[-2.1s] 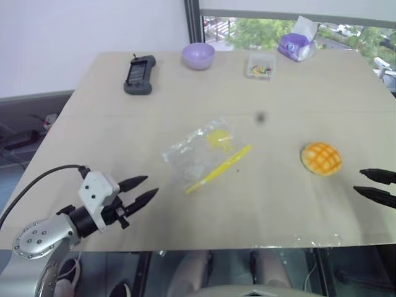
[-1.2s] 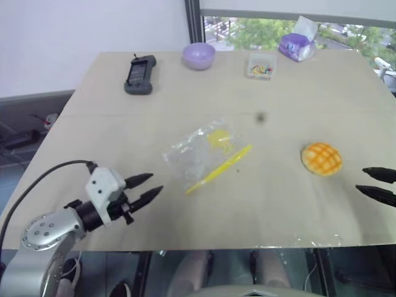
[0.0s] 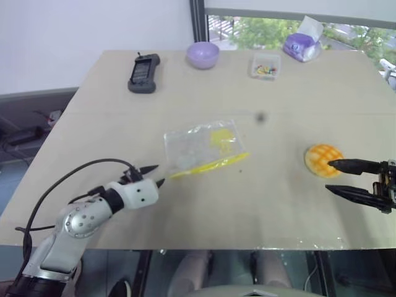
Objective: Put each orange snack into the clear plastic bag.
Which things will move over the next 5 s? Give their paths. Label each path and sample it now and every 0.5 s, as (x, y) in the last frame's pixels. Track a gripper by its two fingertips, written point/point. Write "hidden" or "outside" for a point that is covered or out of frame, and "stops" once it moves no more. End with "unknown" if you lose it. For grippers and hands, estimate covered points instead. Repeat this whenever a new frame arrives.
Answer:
clear plastic bag with yellow zipper: (205, 148) (205, 148) (205, 147) (209, 147) (221, 145) (233, 142) (246, 140) (247, 140) (247, 139) (246, 140) (264, 146)
round orange bun: (324, 160) (324, 160) (323, 160) (324, 160) (327, 163) (329, 166) stops
left gripper: (158, 165)/(165, 179) (155, 153)/(165, 163) (166, 162)/(176, 166) (178, 165)/(183, 166) (191, 157)/(194, 158) (201, 149)/(204, 150) (210, 146)/(213, 148) (217, 137)/(219, 139) (223, 130)/(224, 132) (215, 132)/(217, 134) (226, 141)/(228, 143)
right gripper: (328, 163)/(325, 186) (325, 162)/(322, 184) (329, 163)/(324, 185) (329, 161)/(324, 183) (327, 159)/(322, 181) (325, 157)/(321, 180) (326, 156)/(321, 179) (326, 155)/(320, 177) (325, 154)/(320, 176) (325, 154)/(320, 176) (317, 154)/(310, 175)

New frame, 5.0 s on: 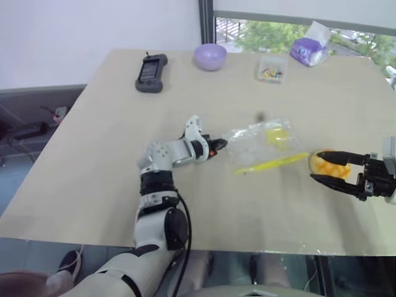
clear plastic bag with yellow zipper: (264, 146) (263, 144) (258, 139) (253, 136) (251, 135) (245, 133) (239, 129) (239, 130) (240, 130) (241, 129) (242, 126)
round orange bun: (330, 165) (328, 164) (325, 163) (321, 161) (320, 160) stops
left gripper: (226, 141)/(228, 143) (227, 135)/(229, 137) (225, 128)/(227, 130) (225, 126)/(226, 128) (222, 131)/(223, 132) (196, 121)/(207, 130) (219, 140)/(223, 157) (219, 138)/(222, 154) (222, 139)/(224, 153) (221, 138)/(223, 149) (221, 135)/(222, 142)
right gripper: (317, 154)/(310, 175) (305, 148)/(299, 168) (294, 140)/(287, 158) (283, 136)/(278, 150) (280, 142)/(278, 145) (278, 129)/(277, 132) (272, 121)/(271, 124) (271, 122)/(270, 125) (270, 122)/(269, 125) (274, 123)/(272, 128) (286, 124)/(282, 135)

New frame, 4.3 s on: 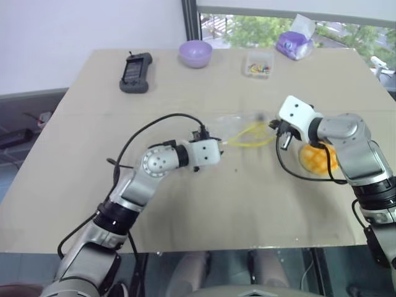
clear plastic bag with yellow zipper: (241, 130) (241, 127) (242, 125) (241, 124) (242, 125) (242, 127) (247, 126) (244, 122) (242, 119) stops
round orange bun: (319, 158) (318, 158) (318, 158) (318, 158) (318, 157) (317, 157) (316, 157) (316, 157) (323, 154) (334, 150) (340, 146)
left gripper: (222, 140)/(223, 152) (221, 137)/(223, 144) (221, 133)/(222, 137) (221, 131)/(223, 133) (226, 131)/(228, 133) (232, 131)/(233, 134) (234, 132)/(235, 135) (224, 126)/(225, 128) (220, 124)/(221, 126) stops
right gripper: (270, 123)/(269, 126) (281, 124)/(278, 132) (293, 125)/(287, 138) (295, 123)/(288, 139) (280, 123)/(273, 139) (265, 124)/(257, 139) (262, 117)/(251, 141) (264, 109)/(253, 139) (291, 116)/(276, 143) (323, 136)/(306, 155) (337, 142)/(318, 158)

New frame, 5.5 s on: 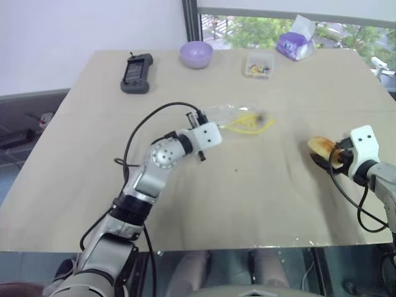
clear plastic bag with yellow zipper: (241, 119) (241, 119) (241, 120) (247, 120) (252, 118) (261, 119) (260, 122) (260, 123) (257, 125) (253, 127) (251, 126)
round orange bun: (326, 152) (327, 147) (292, 134) (274, 130) (260, 125) (264, 128) (263, 127) (262, 128) (258, 131) (252, 135) (251, 133)
left gripper: (220, 126)/(221, 128) (220, 126)/(222, 129) (224, 126)/(226, 128) (231, 125)/(232, 128) (242, 128)/(243, 131) (251, 128)/(252, 131) (249, 120)/(251, 123) (253, 117)/(255, 120) (251, 112)/(254, 115) (250, 110)/(253, 112) (246, 108)/(249, 110)
right gripper: (326, 142)/(310, 154) (324, 141)/(317, 148) (294, 129)/(290, 140) (276, 125)/(275, 137) (265, 119)/(262, 130) (260, 119)/(257, 132) (259, 117)/(255, 132) (259, 116)/(255, 130) (258, 109)/(253, 124) (267, 113)/(260, 128) (296, 140)/(290, 153)

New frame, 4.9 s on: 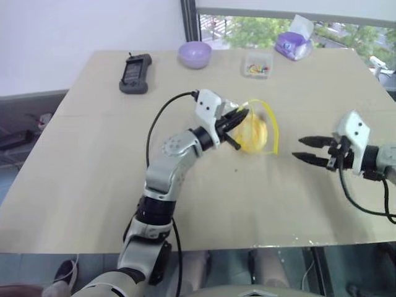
clear plastic bag with yellow zipper: (251, 126) (251, 125) (251, 125) (262, 93) (267, 107) (267, 129) (272, 130) (271, 132) stops
round orange bun: (251, 133) (251, 132) (251, 132) (264, 98) (270, 107) (267, 129) (269, 130) (266, 132) stops
left gripper: (246, 108)/(249, 110) (246, 109)/(248, 111) (245, 109)/(248, 111) (239, 91)/(242, 93) (235, 105)/(238, 107) (235, 124)/(238, 127) (243, 129)/(245, 132) (245, 131)/(248, 134) (246, 135)/(249, 138) stops
right gripper: (298, 140)/(292, 153) (286, 142)/(282, 150) (275, 143)/(272, 147) (292, 95)/(289, 100) (301, 105)/(299, 109) (306, 129)/(301, 143) (276, 116)/(269, 138) (250, 120)/(248, 138) (244, 125)/(245, 136) (244, 128)/(246, 135) (244, 129)/(245, 136)

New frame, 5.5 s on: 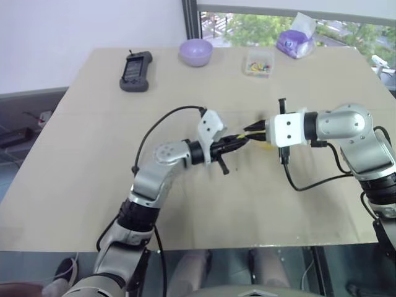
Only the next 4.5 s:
clear plastic bag with yellow zipper: (270, 134) (270, 134) (270, 134) (270, 133) (269, 133) (269, 133) (270, 133) (270, 133) (269, 133) (261, 131)
left gripper: (246, 136)/(249, 139) (246, 136)/(249, 139) (246, 136)/(248, 140) (245, 137)/(248, 140) (245, 137)/(248, 140) (246, 137)/(248, 140) (246, 137)/(248, 140) (245, 136)/(248, 139) (243, 134)/(246, 137) (230, 124)/(233, 127)
right gripper: (243, 129)/(244, 136) (243, 128)/(244, 136) (242, 127)/(244, 138) (242, 126)/(243, 139) (240, 121)/(243, 143) (240, 121)/(243, 141) (242, 124)/(243, 137) (243, 125)/(244, 136) (245, 129)/(246, 135) (255, 125)/(255, 130)

